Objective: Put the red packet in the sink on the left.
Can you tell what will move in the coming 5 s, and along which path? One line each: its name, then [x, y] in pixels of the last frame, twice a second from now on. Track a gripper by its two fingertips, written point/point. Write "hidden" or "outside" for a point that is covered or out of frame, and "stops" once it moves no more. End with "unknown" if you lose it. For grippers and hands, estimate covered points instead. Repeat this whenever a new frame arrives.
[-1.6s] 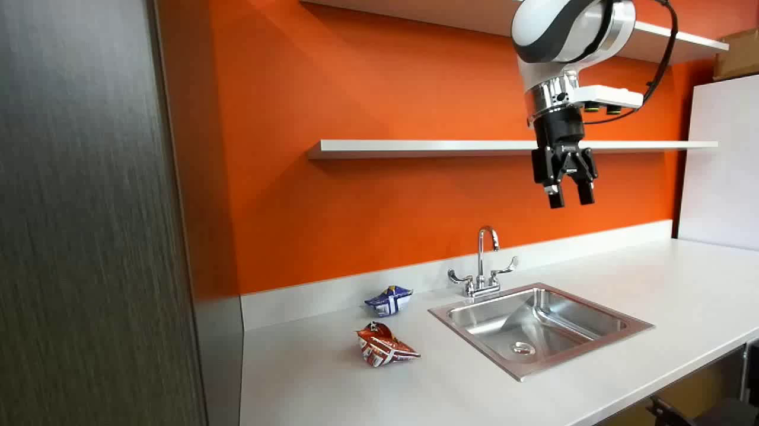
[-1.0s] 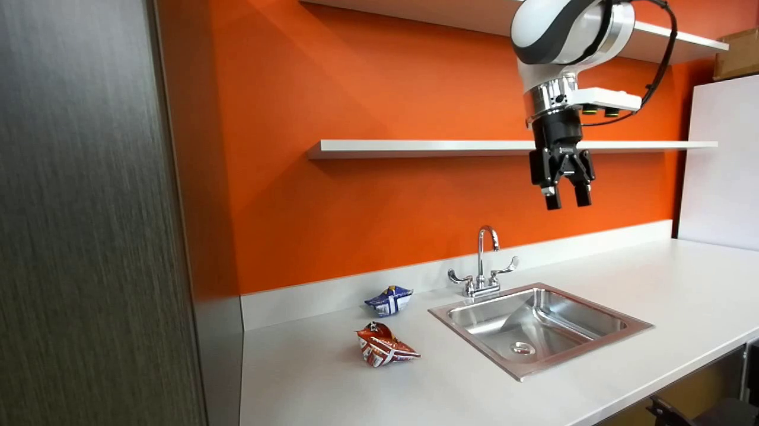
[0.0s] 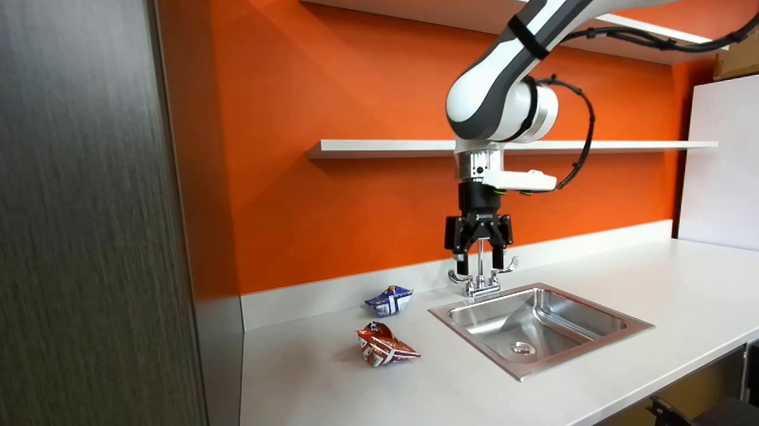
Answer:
red snack packet: [385, 346] [385, 346] [385, 346] [385, 346] [385, 346] [385, 346] [385, 346] [386, 347] [390, 340] [394, 320] [409, 303]
gripper: [496, 268]/[465, 274] [460, 296]/[429, 306] [438, 309]/[408, 317] [420, 316]/[391, 324] [407, 321]/[378, 329] [407, 324]/[378, 332] [402, 329]/[382, 335] [393, 336]/[391, 337] [393, 339]/[393, 339] [390, 317]/[389, 318] [412, 294]/[411, 294]

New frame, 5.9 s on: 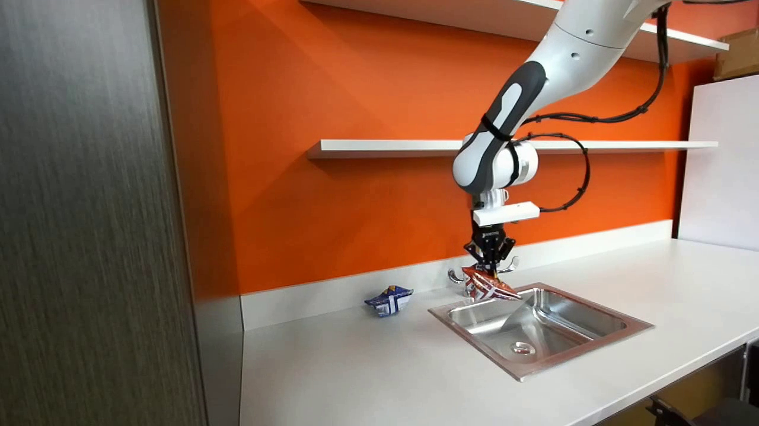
red snack packet: [487, 285] [515, 293] [539, 303] [539, 325] [534, 338] [529, 347] [526, 349] stops
gripper: [493, 277]/[492, 277] [528, 275]/[528, 275] [545, 297]/[545, 297] [545, 319]/[544, 319] [539, 332]/[539, 332] [539, 342]/[538, 342] [539, 345]/[538, 345] [543, 342]/[527, 347] [539, 324]/[510, 334] [534, 313]/[504, 322] [538, 307]/[508, 315]

